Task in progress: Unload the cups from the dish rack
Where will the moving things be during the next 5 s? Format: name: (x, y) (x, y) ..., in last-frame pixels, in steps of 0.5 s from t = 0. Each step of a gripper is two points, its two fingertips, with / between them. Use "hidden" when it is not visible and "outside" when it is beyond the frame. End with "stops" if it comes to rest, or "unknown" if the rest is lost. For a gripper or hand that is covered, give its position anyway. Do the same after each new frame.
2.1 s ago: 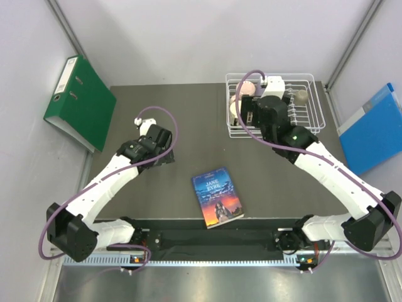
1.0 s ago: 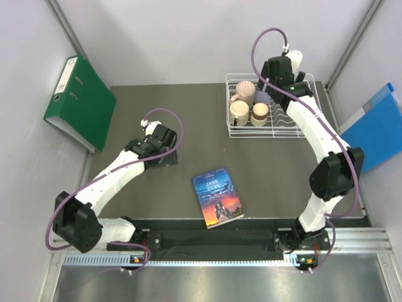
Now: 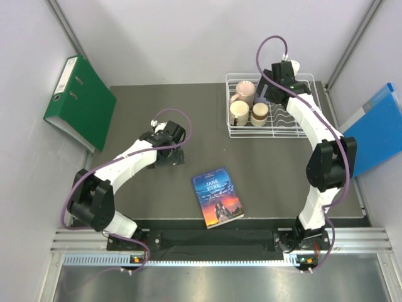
cream cup with brown band: (259, 115) (259, 115) (259, 115) (259, 115) (259, 115) (258, 112) (246, 108) (227, 118) (212, 127) (200, 128) (199, 127)
robot's left gripper: (155, 167)/(177, 163) (158, 167)/(179, 164) (158, 166)/(179, 163) (158, 166)/(179, 164) (158, 167)/(179, 165) (160, 165)/(181, 162) (170, 152)/(189, 144) (191, 135)/(197, 122) (199, 127)/(202, 118) (203, 123)/(203, 122) (201, 121)/(202, 120)
robot's right gripper: (261, 93)/(281, 100) (253, 106)/(273, 111) (250, 108)/(270, 113) (252, 109)/(269, 113) (254, 109)/(268, 112) (251, 105)/(266, 107) (248, 98)/(262, 103) (234, 114)/(237, 120) (217, 120)/(219, 125) (204, 118)/(206, 123) (204, 115)/(210, 121)

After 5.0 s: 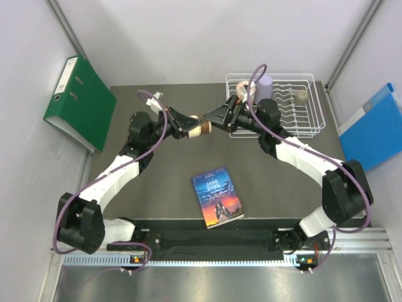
cream cup with brown band: (199, 126) (181, 112) (165, 104) (159, 119) (156, 135) (158, 146) stops
robot's left gripper: (201, 121)/(202, 120) (183, 95)/(185, 94) (167, 101)/(169, 100) (164, 121)/(166, 121) (162, 134)/(164, 134) (165, 146)/(167, 145) (159, 145)/(169, 140) (156, 130)/(178, 123) (159, 144)/(179, 136) (157, 144)/(178, 136) (155, 148)/(176, 140)
robot's right gripper: (204, 115)/(210, 121) (232, 103)/(254, 107) (240, 120)/(263, 121) (241, 122)/(264, 123) (239, 126)/(262, 128) (236, 130)/(259, 131) (236, 131)/(258, 132) (241, 118)/(264, 118) (239, 120)/(253, 119) (232, 115)/(245, 116) (233, 119)/(244, 120)

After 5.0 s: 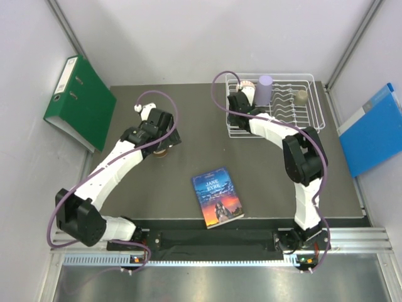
cream mug with black handle: hidden hidden hidden hidden hidden hidden hidden (260, 96) (248, 98) (238, 101) (228, 107)
robot's left gripper: (154, 148)/(175, 140) (153, 150)/(174, 143) (153, 151)/(174, 143) (153, 152)/(174, 144) (155, 153)/(175, 146) (156, 152)/(176, 144) (159, 151)/(179, 143) (170, 142)/(189, 134) (193, 119)/(205, 109) (205, 113)/(209, 101) (217, 107)/(220, 97)
robot's right gripper: (233, 119)/(244, 120) (235, 120)/(238, 120) (234, 119)/(238, 120) (234, 120)/(239, 120) (237, 122)/(238, 122) (243, 127)/(244, 127) (248, 120)/(249, 120) (260, 106)/(260, 106) (248, 111)/(249, 112) (245, 110)/(245, 110) (231, 118)/(231, 119)

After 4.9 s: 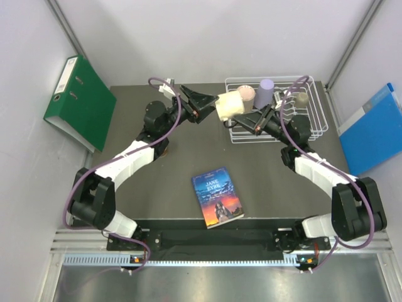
cream mug with black handle: (230, 107) (221, 108) (218, 110) (204, 117) (148, 126) (133, 142) (133, 151) stops
robot's left gripper: (215, 107)/(218, 97) (222, 105)/(224, 100) (224, 104)/(225, 103) (216, 110)/(217, 109) (153, 123)/(155, 122) (137, 137)/(140, 136) (141, 147)/(144, 146) (142, 150)/(145, 148) (142, 147)/(146, 145) (134, 140)/(146, 133) (134, 116)/(147, 105)
robot's right gripper: (234, 116)/(234, 117) (224, 116)/(224, 116) (221, 119)/(222, 120) (219, 118)/(225, 123) (229, 128)/(247, 132) (229, 133)/(248, 135) (230, 134)/(249, 135) (231, 135)/(250, 136) (231, 135)/(250, 137) (229, 137)/(249, 138) (235, 125)/(257, 126)

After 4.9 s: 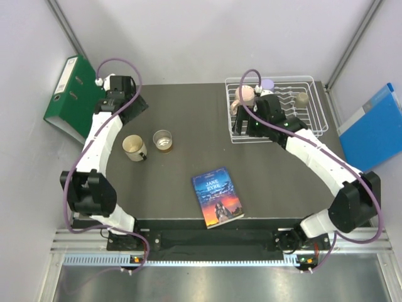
pink mug: (244, 100) (244, 100) (244, 100) (244, 100) (244, 100) (244, 100) (244, 100) (243, 100) (241, 100) (232, 106) (219, 110)
lavender cup: (264, 94) hidden (264, 94) (264, 94) (264, 94) (264, 94) (264, 94) (264, 94) (264, 96) (260, 104) (247, 106)
small grey-beige cup: (301, 100) (301, 100) hidden hidden hidden hidden hidden hidden hidden hidden (281, 115)
white wire dish rack: (275, 109) (275, 109) (275, 109) (275, 109) (275, 109) (275, 109) (275, 109) (275, 110) (270, 114) (264, 121) (254, 123)
robot's left gripper: (131, 118)/(144, 108) (179, 111)/(196, 106) (199, 120)/(215, 118) (199, 138)/(216, 138) (206, 123)/(223, 123) (206, 128)/(222, 125) (207, 119)/(225, 116) (219, 121)/(235, 119) (226, 122)/(226, 122) (216, 126)/(216, 126) (206, 132)/(206, 132)
robot's right gripper: (234, 129)/(255, 131) (238, 113)/(261, 116) (257, 113)/(279, 120) (276, 110)/(295, 121) (278, 102)/(297, 114) (290, 101)/(309, 113) (284, 103)/(302, 115) (273, 111)/(292, 122) (273, 112)/(292, 123) (274, 115)/(293, 126) (276, 116)/(295, 127)

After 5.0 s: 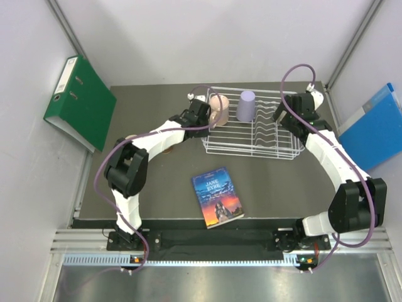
pink mug: (218, 111) (214, 113) (212, 117) (217, 123) (223, 138) (220, 141) stops
lavender cup: (246, 106) (241, 108) (240, 110) (240, 110) (239, 113) stops
robot's left gripper: (205, 133)/(205, 133) (201, 137)/(201, 137) (199, 141)/(201, 141) (190, 142)/(202, 141) (190, 131)/(204, 130) (191, 128)/(205, 126) (192, 124)/(206, 122) (186, 129)/(201, 127) (184, 131)/(199, 129) stops
robot's right gripper: (276, 116)/(295, 128) (275, 127)/(294, 138) (274, 128)/(293, 138) (272, 127)/(291, 138) (271, 127)/(290, 137) (268, 127)/(287, 137) (250, 106)/(270, 112) (238, 106)/(259, 106) (229, 102)/(250, 102) (232, 110)/(246, 110) (233, 109)/(247, 108)

